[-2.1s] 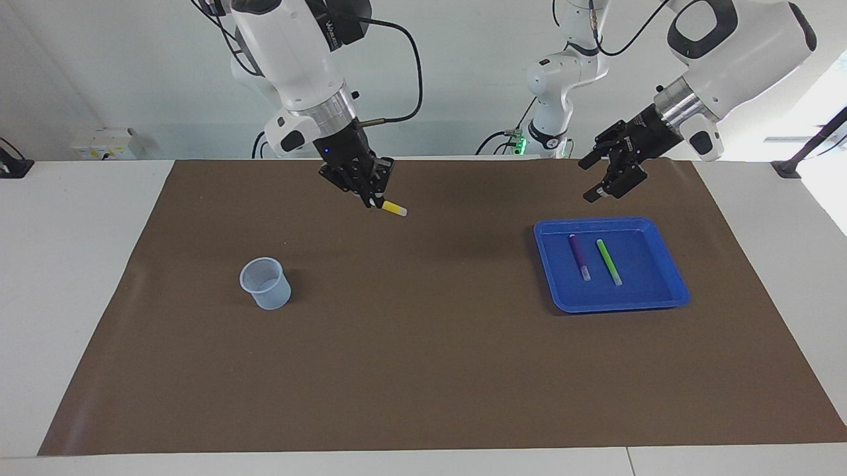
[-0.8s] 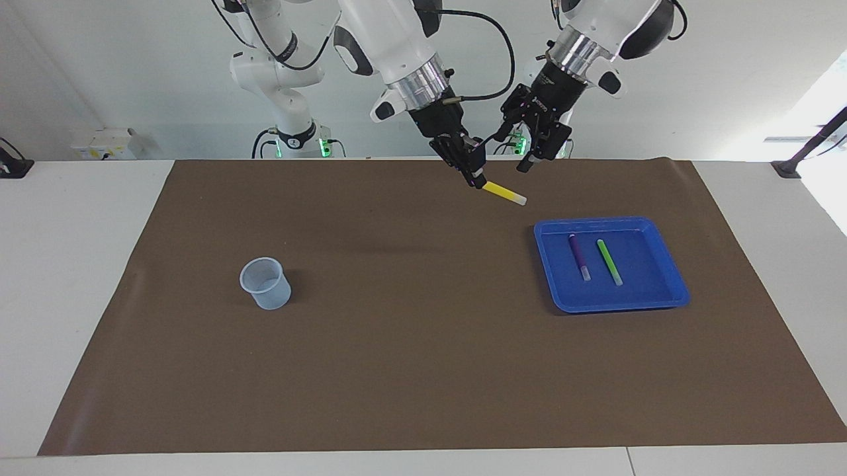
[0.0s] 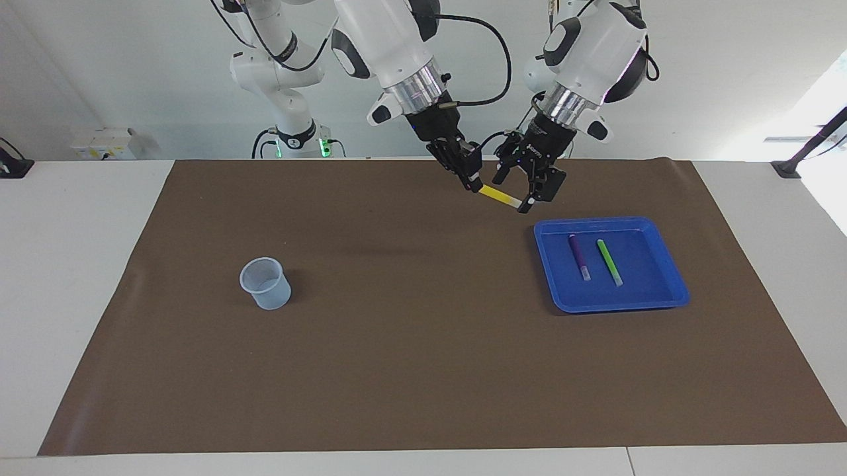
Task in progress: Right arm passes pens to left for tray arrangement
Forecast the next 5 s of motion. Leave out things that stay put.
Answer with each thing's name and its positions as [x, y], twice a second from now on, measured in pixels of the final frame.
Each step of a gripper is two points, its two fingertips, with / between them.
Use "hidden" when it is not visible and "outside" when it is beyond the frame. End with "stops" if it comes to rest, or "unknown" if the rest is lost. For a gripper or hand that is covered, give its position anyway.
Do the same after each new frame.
yellow pen: [500, 196] [500, 196] [500, 196] [500, 197] [500, 196] [503, 198] [536, 205] [572, 211] [600, 218] [625, 235] [627, 243]
robot's left gripper: [518, 209]/[495, 183] [514, 208]/[490, 183] [504, 208]/[487, 188] [501, 206]/[487, 191] [497, 203]/[493, 198] [498, 203]/[494, 199] [527, 214]/[524, 209] [579, 219]/[579, 215] [606, 226]/[610, 224] [625, 241]/[630, 240] [627, 246]/[632, 245]
robot's right gripper: [474, 188]/[479, 189] [474, 188]/[479, 189] [474, 188]/[479, 190] [473, 188]/[479, 190] [474, 188]/[479, 189] [464, 186]/[481, 192] [389, 199]/[427, 203] [285, 196]/[330, 194] [183, 171]/[231, 169] [157, 168]/[204, 168] [163, 174]/[211, 173]

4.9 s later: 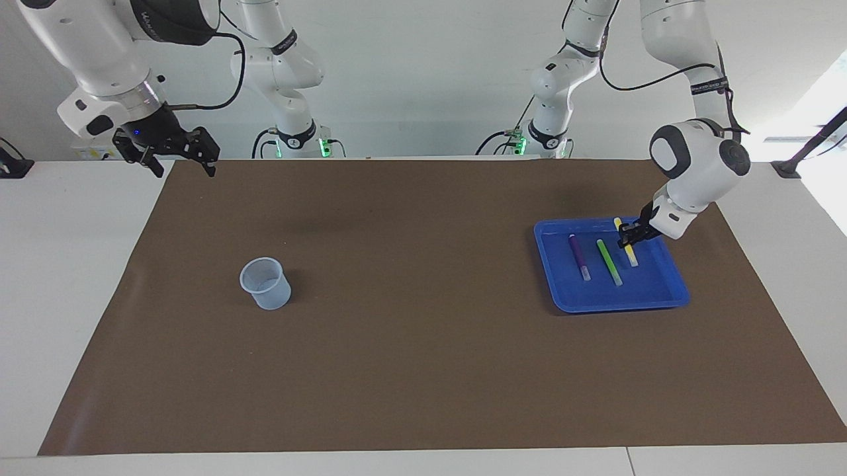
robot's left gripper: [626, 245]/[631, 245] [628, 251]/[633, 250] [627, 255]/[634, 254] [623, 252]/[653, 249] [617, 239]/[652, 238] [604, 199]/[643, 196] [597, 167]/[639, 165] [601, 154]/[645, 153] stops

